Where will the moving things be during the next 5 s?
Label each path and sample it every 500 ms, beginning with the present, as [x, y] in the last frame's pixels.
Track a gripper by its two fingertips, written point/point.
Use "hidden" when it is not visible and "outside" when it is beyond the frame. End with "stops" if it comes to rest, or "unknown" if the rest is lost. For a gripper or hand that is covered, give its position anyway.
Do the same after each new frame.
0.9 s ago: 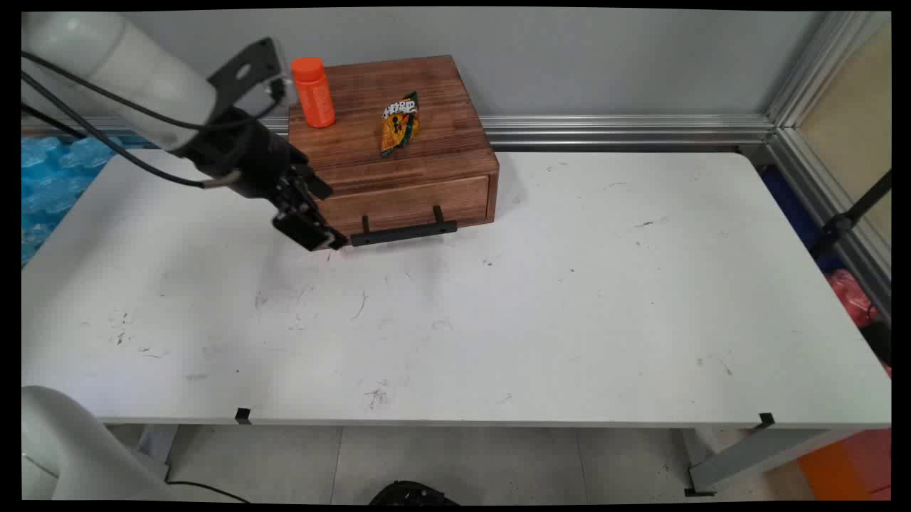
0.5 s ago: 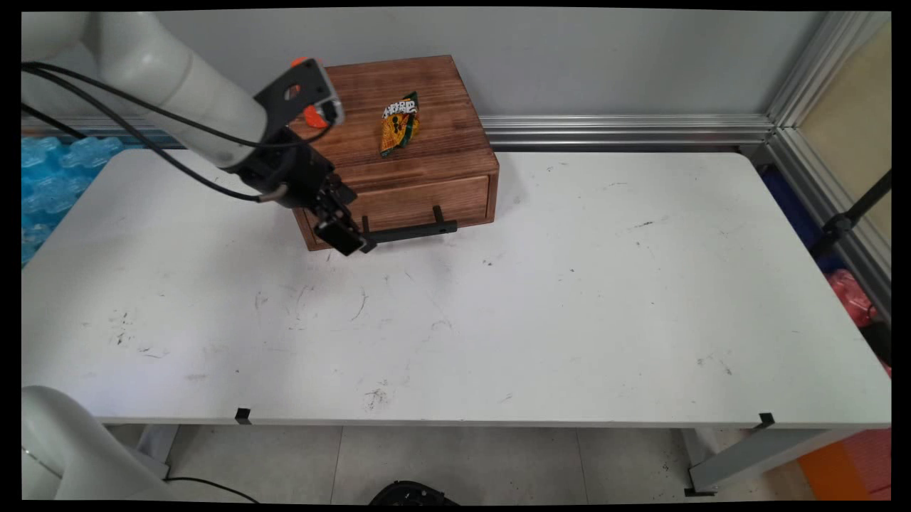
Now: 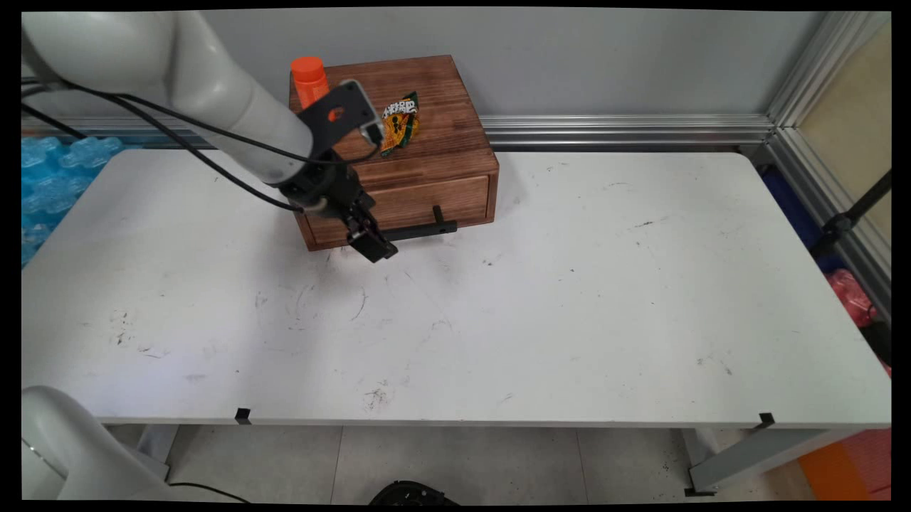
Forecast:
wooden drawer with black handle: [394, 175] [394, 175] [394, 175] [394, 175] [394, 176] [394, 177] [394, 178] [396, 187] [396, 192] [399, 201] [401, 211]
black robot gripper: [391, 253]/[370, 205] [402, 260]/[382, 212] [417, 270]/[397, 220] [421, 273]/[402, 225] [424, 277]/[405, 228] [425, 281]/[407, 231] [427, 284]/[408, 233] [427, 298]/[410, 244] [426, 312]/[408, 254] [426, 328]/[408, 267] [426, 345]/[408, 281]

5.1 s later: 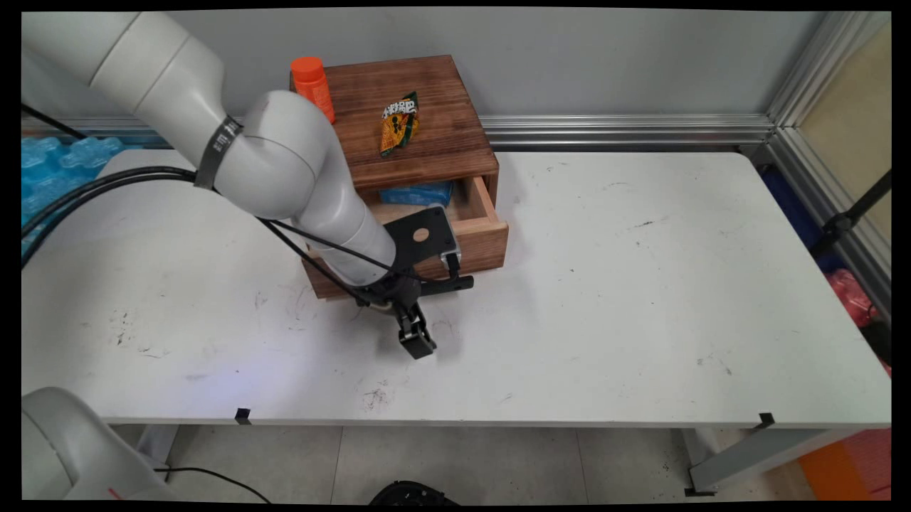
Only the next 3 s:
wooden drawer with black handle: [401, 213] [402, 222] [404, 231] [406, 241] [408, 250] [410, 261] [412, 269]
blue rectangular packet: [416, 191] [418, 198] [421, 207] [423, 217] [425, 226] [428, 236] [431, 245]
black robot gripper: [426, 350]/[408, 284] [429, 366]/[410, 298] [432, 382]/[413, 311] [434, 398]/[413, 326] [433, 415]/[415, 341] [437, 435]/[418, 358] [445, 448]/[425, 368]

